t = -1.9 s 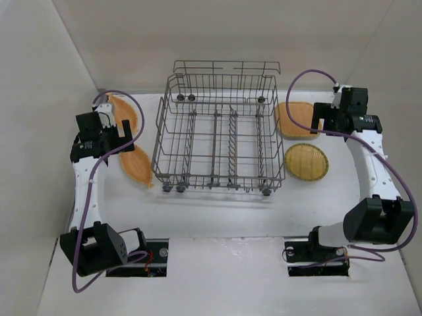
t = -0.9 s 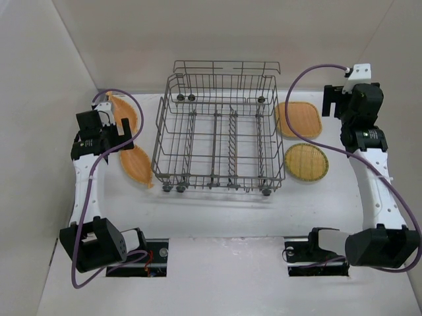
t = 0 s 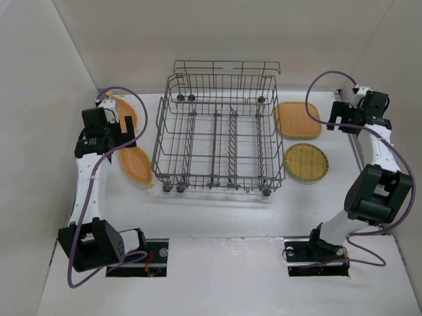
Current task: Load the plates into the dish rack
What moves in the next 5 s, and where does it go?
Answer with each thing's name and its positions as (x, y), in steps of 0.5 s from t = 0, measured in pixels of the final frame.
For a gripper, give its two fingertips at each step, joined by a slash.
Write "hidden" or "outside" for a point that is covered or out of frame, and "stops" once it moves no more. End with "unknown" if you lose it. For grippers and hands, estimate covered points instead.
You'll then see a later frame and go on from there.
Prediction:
square woven orange plate: (298, 120) (298, 120) (298, 120) (298, 120) (298, 120) (290, 115) (291, 115) (309, 119) (321, 125) (311, 105) (284, 91)
robot's left gripper: (105, 141)/(132, 139) (100, 141)/(126, 137) (102, 132)/(128, 128) (102, 126)/(127, 121) (102, 121)/(127, 116) (105, 116)/(129, 112) (108, 118)/(132, 114) (117, 128)/(140, 124) (113, 140)/(136, 135) (110, 152)/(133, 145) (106, 154)/(129, 147)
robot's right gripper: (328, 124)/(350, 127) (329, 124)/(347, 128) (319, 126)/(327, 134) (319, 124)/(325, 133) (317, 126)/(320, 133) (308, 124)/(309, 127) (307, 124)/(308, 126) (330, 117)/(331, 118) (336, 112)/(338, 112) (326, 81)/(329, 81) (282, 65)/(284, 64)

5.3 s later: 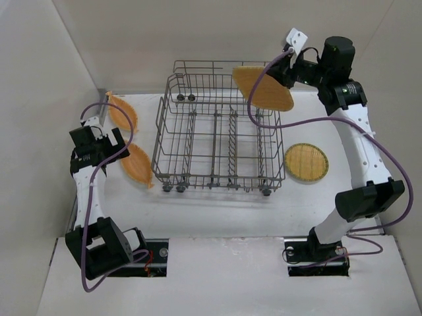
square woven orange plate: (262, 88) (255, 94) (249, 97) (246, 98) (245, 103) (245, 109) (248, 113) stops
robot's left gripper: (103, 157)/(127, 149) (103, 160)/(126, 151) (102, 160)/(125, 152) (100, 162)/(123, 152) (96, 157)/(119, 148) (94, 156)/(117, 146) (95, 155)/(117, 145) (98, 153)/(121, 144) (100, 148)/(123, 140) stops
robot's right gripper: (265, 69)/(266, 67) (254, 76)/(254, 74) (245, 86)/(245, 83) (242, 87)/(242, 85) (239, 92)/(239, 90) (238, 99)/(238, 97) (243, 112)/(242, 103) (249, 117)/(250, 95) (296, 107)/(311, 94) (331, 142)/(339, 148) (326, 152)/(330, 159)

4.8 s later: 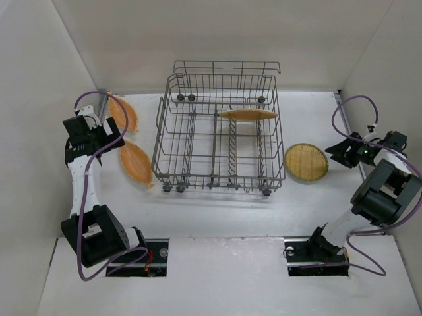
round woven yellow plate: (306, 162) (306, 162) (306, 162) (306, 162) (306, 162) (306, 162) (306, 162) (304, 162) (309, 161) (321, 147) (326, 115)
robot's left gripper: (98, 146)/(122, 138) (98, 146)/(122, 138) (98, 144)/(122, 136) (101, 140)/(125, 133) (104, 134)/(128, 128) (106, 132)/(129, 127) (105, 131)/(129, 126) (104, 132)/(127, 126) (110, 132)/(133, 128) (114, 138)/(137, 133) (107, 145)/(132, 140)
robot's right gripper: (326, 150)/(331, 156) (331, 148)/(337, 154) (328, 156)/(334, 162) (327, 158)/(333, 162) (324, 159)/(330, 162) (321, 155)/(325, 156) (317, 153)/(319, 153) (311, 157)/(311, 157) (324, 148)/(325, 148) (337, 137)/(338, 136) (343, 104)/(344, 104)

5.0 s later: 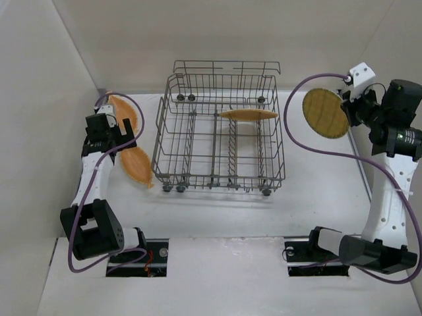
round woven yellow plate: (326, 113) (270, 103) (249, 131) (247, 134) (248, 140) stops
robot's left gripper: (107, 145)/(132, 140) (105, 149)/(131, 145) (104, 153)/(129, 148) (104, 156)/(129, 150) (103, 154)/(128, 148) (104, 153)/(128, 148) (92, 148)/(119, 141) (95, 152)/(113, 138) (115, 133)/(130, 124) (108, 119)/(124, 112) (108, 126)/(125, 118)
robot's right gripper: (343, 104)/(344, 103) (286, 93)/(287, 92) (257, 122)/(257, 121) (252, 122)/(253, 122) (253, 134)/(253, 133) (247, 150)/(249, 133) (246, 134)/(255, 112) (316, 112)/(339, 102) (332, 134)/(354, 133) (326, 137)/(345, 140) (323, 134)/(340, 138)

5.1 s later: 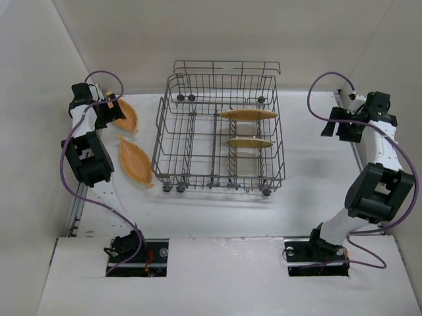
leaf-shaped orange plate: (123, 113) (123, 113) (123, 113) (125, 114) (120, 110) (115, 95) (146, 83) (180, 87) (198, 97) (204, 105) (206, 113)
robot's left gripper: (107, 126)/(125, 118) (108, 126)/(125, 118) (112, 124)/(122, 119) (117, 117)/(119, 116) (110, 115)/(112, 114) (99, 96)/(101, 96) (132, 60)/(134, 60) (166, 77)/(167, 78) (185, 91)/(186, 93) (193, 95)/(194, 97) (199, 107)/(200, 108)
robot's right gripper: (323, 134)/(340, 138) (318, 137)/(334, 140) (313, 140)/(332, 144) (314, 139)/(332, 142) (314, 138)/(331, 141) (309, 145)/(326, 147) (307, 146)/(324, 148) stops

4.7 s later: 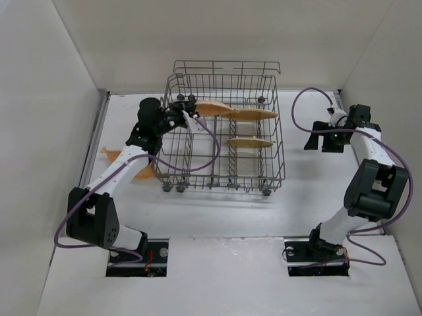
leaf-shaped orange plate: (205, 109) (207, 116) (207, 120) (207, 122) (209, 125) (209, 128) stops
robot's left gripper: (196, 100)/(197, 102) (201, 107)/(201, 109) (204, 111)/(204, 113) (203, 114)/(203, 115) (206, 117)/(207, 119) (208, 115)/(209, 125) (202, 105)/(207, 122) (123, 68)/(154, 79) (108, 159)/(128, 145) (122, 178)/(130, 165) (122, 180)/(128, 169)
robot's right gripper: (305, 148)/(321, 150) (305, 149)/(322, 151) (305, 149)/(322, 151) (305, 150)/(322, 152) (305, 148)/(322, 151) (307, 147)/(323, 149) (308, 143)/(324, 145) (305, 138)/(321, 139) stops

